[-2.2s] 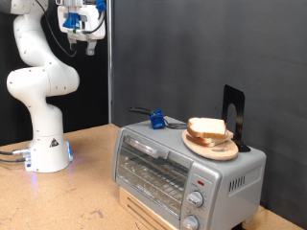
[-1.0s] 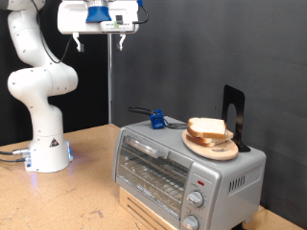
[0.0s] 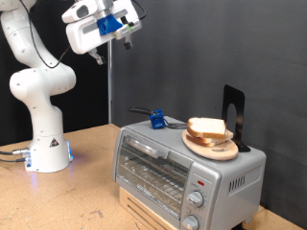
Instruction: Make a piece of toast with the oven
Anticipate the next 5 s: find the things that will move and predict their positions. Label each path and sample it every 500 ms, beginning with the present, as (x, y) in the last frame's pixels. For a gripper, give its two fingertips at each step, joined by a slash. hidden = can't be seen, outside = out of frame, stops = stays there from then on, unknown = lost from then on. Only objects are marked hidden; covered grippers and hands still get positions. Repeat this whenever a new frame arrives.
glass oven door with handle: (151, 175) (151, 175) (151, 175) (151, 175) (151, 175) (151, 175) (148, 177) (143, 181) (135, 189) (119, 210) (116, 214)
gripper: (104, 63)/(127, 50) (113, 82)/(135, 67) (119, 106)/(140, 91) (120, 118)/(143, 104) (117, 117)/(138, 102) (114, 133)/(137, 120) (107, 151)/(131, 139) (89, 158)/(116, 146) (75, 168)/(105, 157) (65, 183)/(98, 173) (51, 192)/(82, 182)

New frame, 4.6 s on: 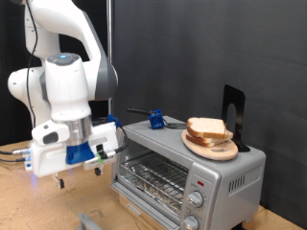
gripper: (63, 186)/(96, 176) (47, 194)/(79, 183) (66, 183)/(92, 165) (86, 146)/(109, 124) (90, 134)/(113, 113) (123, 113)/(136, 93) (132, 104)/(142, 88) (144, 91)/(147, 78) (142, 82)/(145, 74) (141, 83)/(144, 75) (145, 102)/(148, 94)

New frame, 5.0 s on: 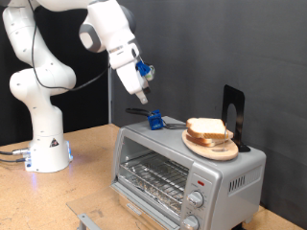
spatula with black handle and blue grip block: (157, 120) (157, 120) (157, 120) (157, 119) (158, 110) (158, 104) (150, 106) (132, 106) (124, 109) (132, 113) (140, 118)
gripper: (145, 102)/(148, 94) (152, 118)/(154, 109) (155, 125)/(157, 115) (157, 123)/(158, 116) (159, 118)/(160, 111) (158, 107)/(159, 101) (143, 113)/(148, 105) (116, 111)/(123, 104) (118, 113)/(125, 106) (125, 122)/(131, 114) (133, 125)/(138, 117)

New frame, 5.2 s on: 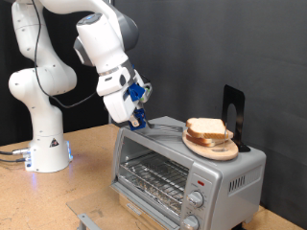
spatula with black handle and blue grip block: (143, 119) (147, 117) (151, 114) (154, 115) (156, 119) (159, 123) (164, 125) (169, 126) (173, 125) (168, 117) (163, 108)
slice of white bread: (207, 128) (208, 128) (209, 128) (209, 129) (208, 130) (208, 131) (208, 132) (208, 132) (206, 130) (200, 119) (194, 109)
gripper: (138, 124)/(142, 116) (145, 118)/(149, 110) (147, 116)/(150, 108) (147, 120)/(152, 112) (150, 125)/(155, 116) (153, 128)/(158, 119) (157, 130)/(162, 122) (162, 129)/(167, 121) (170, 131)/(175, 123) (171, 131)/(175, 123) (160, 116)/(163, 108)

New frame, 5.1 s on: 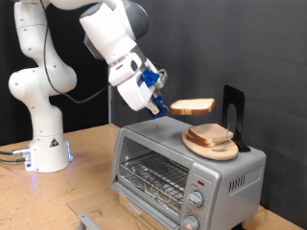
spatula with black handle and blue grip block: (162, 107) (153, 106) (129, 114) (103, 117) (95, 125) (83, 146) (81, 158) (83, 163) (92, 165) (105, 167) (120, 163)
slice of white bread: (192, 106) (183, 105) (159, 112) (132, 117) (123, 126) (112, 149) (111, 161) (113, 167) (122, 170) (135, 171) (149, 170)
gripper: (158, 112)/(161, 104) (150, 110)/(154, 102) (124, 117)/(129, 109) (94, 122)/(101, 113) (89, 128)/(96, 120) (75, 151)/(84, 141) (73, 165)/(82, 154) (77, 167)/(83, 156) (85, 174)/(87, 164) (101, 171)/(101, 163) (120, 166)/(118, 160)

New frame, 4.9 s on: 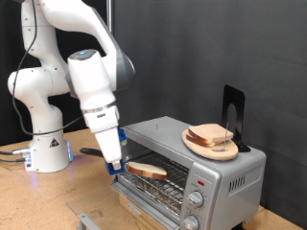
spatula with black handle and blue grip block: (118, 164) (128, 158) (129, 152) (117, 155) (102, 155) (97, 145) (91, 137) (91, 124) (118, 107) (142, 97) (155, 93)
slice of white bread: (146, 171) (157, 168) (164, 164) stops
gripper: (117, 167)/(115, 160) (128, 161)/(123, 156) (128, 153)/(123, 150) (114, 159)/(110, 154) (100, 158)/(98, 152) (95, 149)/(96, 142) (88, 141)/(91, 134) (85, 130)/(89, 123) (116, 109)/(115, 102) (140, 99)/(139, 93) (160, 102)/(158, 96)

